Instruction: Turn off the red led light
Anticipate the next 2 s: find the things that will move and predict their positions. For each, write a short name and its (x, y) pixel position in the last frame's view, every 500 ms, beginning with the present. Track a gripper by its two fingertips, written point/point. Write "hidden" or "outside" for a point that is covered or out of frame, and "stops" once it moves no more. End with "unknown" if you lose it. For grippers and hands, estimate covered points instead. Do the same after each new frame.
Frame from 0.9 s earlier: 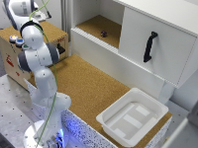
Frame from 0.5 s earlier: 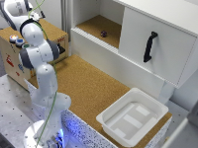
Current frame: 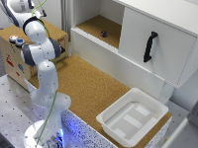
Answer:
gripper: (31, 23)/(20, 26) (31, 23)/(20, 25) (27, 25)/(15, 26) (20, 26)/(8, 27) (14, 28)/(6, 29)

